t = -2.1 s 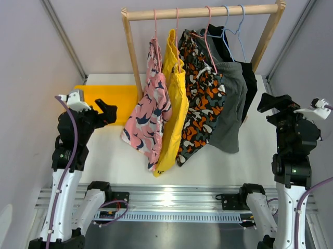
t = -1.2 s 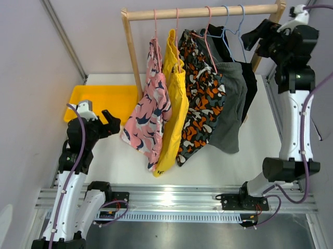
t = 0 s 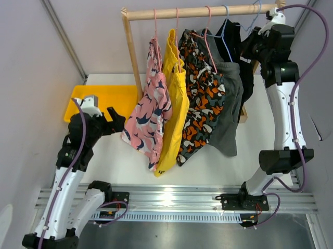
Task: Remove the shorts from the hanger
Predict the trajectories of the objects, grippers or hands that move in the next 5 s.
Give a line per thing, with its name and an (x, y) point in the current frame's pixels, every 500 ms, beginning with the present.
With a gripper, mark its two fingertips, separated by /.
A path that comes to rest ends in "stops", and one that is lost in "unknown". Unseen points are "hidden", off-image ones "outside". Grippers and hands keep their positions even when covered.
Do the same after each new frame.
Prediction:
black shorts: (236, 68) (246, 77) (250, 88) (250, 92) (247, 101) (236, 124) (237, 123) (234, 129) (215, 155) (195, 188) (179, 180)
blue wire hanger: (248, 35) (267, 43) (274, 57) (274, 63) (272, 70) (267, 89) (268, 101) (269, 114) (263, 109) (253, 54) (244, 39)
robot's left gripper: (106, 120)/(124, 118) (164, 84)/(182, 100) (237, 142)/(249, 165) (246, 137)/(259, 158) (250, 143)/(250, 143) (227, 193)/(227, 193) (241, 155)/(241, 155) (242, 113)/(242, 113) (222, 173)/(222, 173) (171, 175)/(171, 175) (156, 168)/(156, 168)
robot's right gripper: (240, 45)/(240, 45) (263, 50)/(263, 50) (263, 66)/(263, 66) (260, 71)/(260, 71) (260, 71)/(261, 71) (258, 82)/(258, 82) (262, 89)/(262, 89) (260, 116)/(261, 117) (261, 98)/(262, 98) (250, 47)/(250, 47) (236, 39)/(237, 39)

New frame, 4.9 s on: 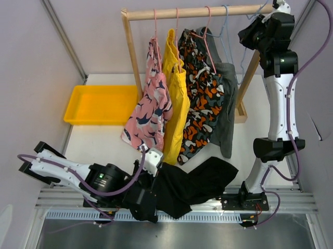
black shorts: (186, 186) (155, 161) (108, 115) (100, 88) (108, 95) (107, 104) stops
grey shorts: (220, 95) (222, 96) (222, 96) (224, 102) (224, 105) (224, 106) (222, 106) (222, 103) (224, 103) stops
yellow shorts: (173, 101) (174, 94) (165, 99) (167, 99) (170, 96) stops
pink patterned shorts: (149, 106) (150, 102) (147, 102) (150, 101) (153, 98) stops
blue wire hanger: (243, 37) (245, 46) (254, 47) (261, 53) (267, 61) (260, 63) (256, 63) (247, 58) (243, 59) (240, 58) (240, 58)
blue wire hanger: (220, 41) (221, 42) (221, 42) (228, 46) (233, 50) (232, 51) (231, 51) stops
pink wire hanger: (206, 43) (206, 44) (206, 44) (209, 47) (213, 49) stops
pink wire hanger: (177, 43) (178, 43) (175, 44) (179, 44) (185, 42) stops
pink wire hanger: (157, 42) (158, 43) (156, 43) (160, 43) (165, 39) stops
wooden clothes rack: (200, 63) (200, 63) (201, 64) (206, 66) (213, 68) stops
robot's left gripper: (158, 174)/(158, 174) (137, 131)/(137, 131) (90, 74)/(90, 74) (75, 31)/(75, 31) (96, 67)/(98, 66) (89, 87)/(107, 79) (91, 100)/(110, 94) (95, 111)/(114, 106) (98, 113)/(116, 108) stops
robot's right gripper: (240, 33)/(240, 33) (236, 47)/(243, 51) (237, 70)/(253, 80) (240, 80)/(256, 89) (243, 85)/(259, 96) (250, 75)/(267, 85) (246, 58)/(263, 66) (223, 53)/(238, 59) (228, 54)/(246, 61) (249, 60)/(271, 68) (228, 46)/(246, 51)

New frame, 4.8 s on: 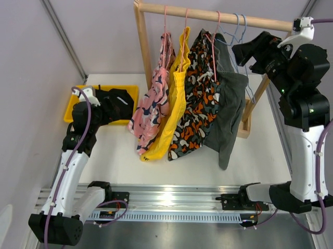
grey shorts: (226, 103) (226, 102) (222, 102) (223, 104) (229, 107) (230, 111) (230, 115) (231, 115) (223, 125) (223, 128) (216, 142)
blue wire hanger: (230, 49) (230, 49) (229, 48) (234, 50) (242, 55) (243, 59) (242, 61) (242, 63) (240, 76) (241, 82) (243, 71)
robot's left gripper: (100, 113)/(118, 109) (100, 113)/(118, 108) (100, 113)/(119, 109) (148, 97)/(168, 108) (215, 129)/(229, 150) (231, 131)/(244, 152) (240, 139)/(240, 139) (234, 148)/(234, 148) (228, 180)/(228, 180) (228, 149)/(228, 149) (221, 133)/(221, 133)
robot's right gripper: (234, 46)/(253, 52) (218, 50)/(235, 56) (223, 58)/(224, 58) (227, 58)/(227, 58) (239, 66)/(239, 66) (235, 70)/(235, 70) (235, 71)/(235, 71) (235, 72)/(235, 72) (237, 73)/(237, 73) (240, 77)/(240, 77) (248, 74)/(249, 74)

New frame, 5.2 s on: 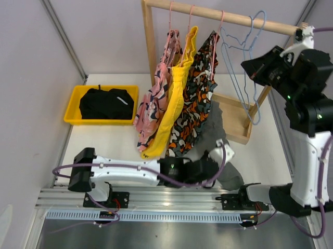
grey shorts: (213, 146) (209, 161) (183, 164) (108, 136) (111, 89) (111, 99) (110, 101) stops
orange camouflage shorts: (195, 96) (195, 96) (195, 95) (194, 96) (194, 96) (194, 96) (194, 96) (194, 96) (195, 96) (199, 92) (204, 93)
blue wire hanger: (238, 61) (241, 61) (245, 61) (246, 62) (251, 62) (244, 62) (247, 61) (243, 62) (242, 61) (243, 62) (246, 62)
blue wire hanger: (244, 66) (237, 56) (236, 60) stops
pink wire hanger: (216, 49) (217, 49) (217, 49) (217, 49) (217, 49) (217, 49) (217, 49) (217, 49) (217, 48) (220, 41) (224, 40)
robot's left gripper: (217, 165)/(217, 165) (206, 184)/(206, 184) (171, 143)/(171, 143) (101, 75)/(101, 75) (80, 32)/(80, 32) (87, 70)/(97, 68) (91, 89)/(110, 83) (89, 109)/(109, 104) (97, 112)/(116, 109) (148, 105)/(165, 116) (208, 122)/(222, 139)
robot's right gripper: (244, 63)/(244, 63) (234, 52)/(234, 53) (227, 62)/(243, 71) (246, 72)/(265, 81) (248, 81)/(267, 89) (243, 90)/(261, 97) (224, 57)/(242, 60) (209, 53)/(227, 57) (212, 59)/(213, 59) (215, 52)/(215, 52) (217, 54)/(217, 54)

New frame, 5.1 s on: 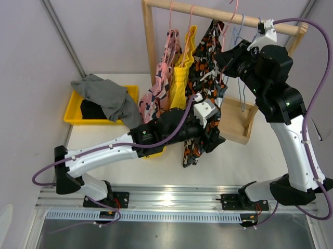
orange camouflage shorts: (205, 93) (210, 95) (205, 109) (206, 124) (204, 146) (174, 152) (144, 139) (119, 139) (110, 124) (101, 109) (95, 109)
yellow shorts: (173, 93) (173, 93) (173, 93) (174, 93) (176, 93) (179, 89) (175, 86) (168, 92) (167, 93) stops
pink patterned shorts: (159, 93) (159, 93) (159, 93) (159, 93) (159, 93) (159, 90) (160, 80) stops
blue wire hanger: (246, 62) (249, 61) (247, 62) (247, 62) (246, 62) (246, 62) (249, 62) (249, 61) (253, 64) (257, 66) (246, 63)
pink wire hanger: (225, 40) (233, 45) (228, 65) (232, 79) (237, 83) (222, 55) (221, 57) (224, 59) (222, 59) (220, 59) (216, 58)
robot's left gripper: (211, 121)/(225, 138) (222, 123)/(222, 123) (212, 171)/(212, 171) (208, 112)/(208, 112) (181, 163)/(181, 163) (145, 145)/(145, 145) (100, 114)/(100, 114) (93, 84)/(93, 84) (63, 33)/(63, 33) (86, 71)/(103, 64) (79, 83)/(99, 76)
robot's right gripper: (217, 55)/(218, 55) (225, 58)/(225, 58) (223, 66)/(223, 66) (232, 99)/(232, 99) (232, 78)/(232, 78) (219, 57)/(219, 57) (216, 61)/(217, 61) (211, 65)/(223, 72) (216, 73)/(231, 81) (223, 63)/(238, 69) (183, 55)/(198, 59)

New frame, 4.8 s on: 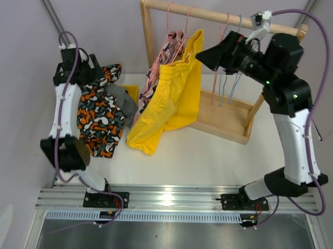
yellow shorts: (166, 94) (166, 94) (172, 89) (180, 88) (189, 91) (191, 94) (189, 102) (184, 117) (186, 133) (170, 147) (139, 146)
pink patterned shorts: (159, 79) (159, 79) (157, 83) (161, 88) (164, 88) (163, 87) (162, 87) (161, 87) (163, 87) (163, 86) (165, 78)
blue wire hanger: (246, 62) (247, 63) (255, 62) (249, 62) (251, 63) (250, 63) (250, 63) (254, 63) (255, 65) (247, 63) (249, 62)
pink wire hanger: (185, 39) (185, 39) (182, 38) (192, 36) (196, 35) (200, 38) (204, 50) (211, 69) (229, 89) (222, 63) (217, 57)
robot's left gripper: (84, 82)/(102, 75) (89, 106)/(108, 99) (96, 115)/(113, 110) (118, 105)/(137, 107) (170, 105)/(184, 121) (201, 119)/(205, 123) (198, 148)/(198, 148) (194, 149)/(194, 149) (186, 118)/(186, 118) (158, 170)/(158, 170) (109, 121)/(109, 121)
robot's right gripper: (197, 55)/(212, 57) (176, 54)/(191, 58) (171, 51)/(175, 52) (184, 54)/(184, 54) (193, 50)/(193, 50) (192, 57)/(192, 57) (197, 59)/(198, 59) (207, 73)/(207, 73) (228, 91)/(228, 91) (218, 64)/(219, 64) (214, 58)/(215, 58)

